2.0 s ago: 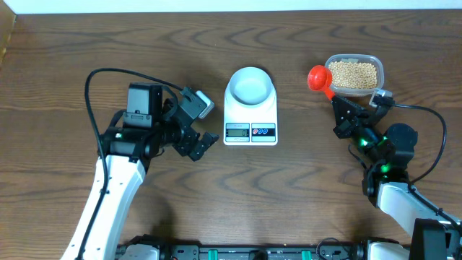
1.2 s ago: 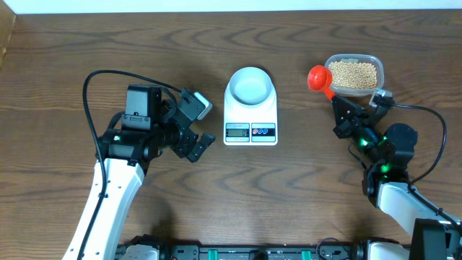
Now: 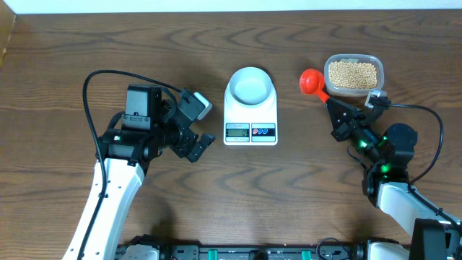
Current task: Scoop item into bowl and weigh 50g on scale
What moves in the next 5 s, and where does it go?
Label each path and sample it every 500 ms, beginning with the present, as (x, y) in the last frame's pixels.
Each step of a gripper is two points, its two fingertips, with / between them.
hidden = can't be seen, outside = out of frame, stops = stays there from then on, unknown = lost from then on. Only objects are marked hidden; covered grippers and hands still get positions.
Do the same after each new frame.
red plastic scoop: (315, 84) (313, 81) (311, 77) (308, 82) (333, 78) (363, 74) (375, 73) (373, 74) (374, 74) (366, 74) (365, 75)
robot's right gripper: (329, 101)/(329, 101) (329, 101)/(329, 101) (328, 92)/(328, 92) (324, 91)/(324, 91) (345, 85)/(345, 85) (370, 82)/(370, 82) (379, 80)/(379, 80) (374, 85)/(374, 85) (377, 84)/(377, 84) (368, 85)/(368, 85) (364, 88)/(364, 88)

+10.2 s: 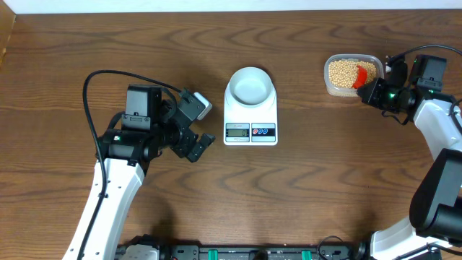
red plastic scoop: (359, 77) (358, 77) (361, 78) (361, 78) (361, 78) (366, 77) (366, 76) (366, 74) (366, 72) (365, 70) (358, 65)
robot's right gripper: (360, 90)/(360, 90) (359, 91)/(359, 91) (367, 93)/(367, 93) (367, 93)/(367, 93) (367, 91)/(367, 91) (375, 90)/(375, 90) (376, 87)/(376, 87) (375, 86)/(375, 86) (378, 85)/(378, 85) (376, 84)/(376, 84) (372, 79)/(372, 79)

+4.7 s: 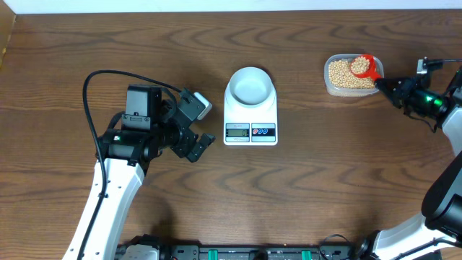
red plastic scoop: (365, 67) (354, 63) (341, 58) (327, 55) (309, 52) (285, 56) (277, 61) (270, 64) (267, 69) stops
robot's right gripper: (377, 81)/(377, 81) (366, 77)/(366, 77) (354, 72)/(354, 72) (343, 68)/(343, 68) (324, 65)/(324, 65) (302, 70)/(302, 70) (295, 74)/(295, 74) (289, 78)/(289, 78) (287, 83)/(287, 83) stops

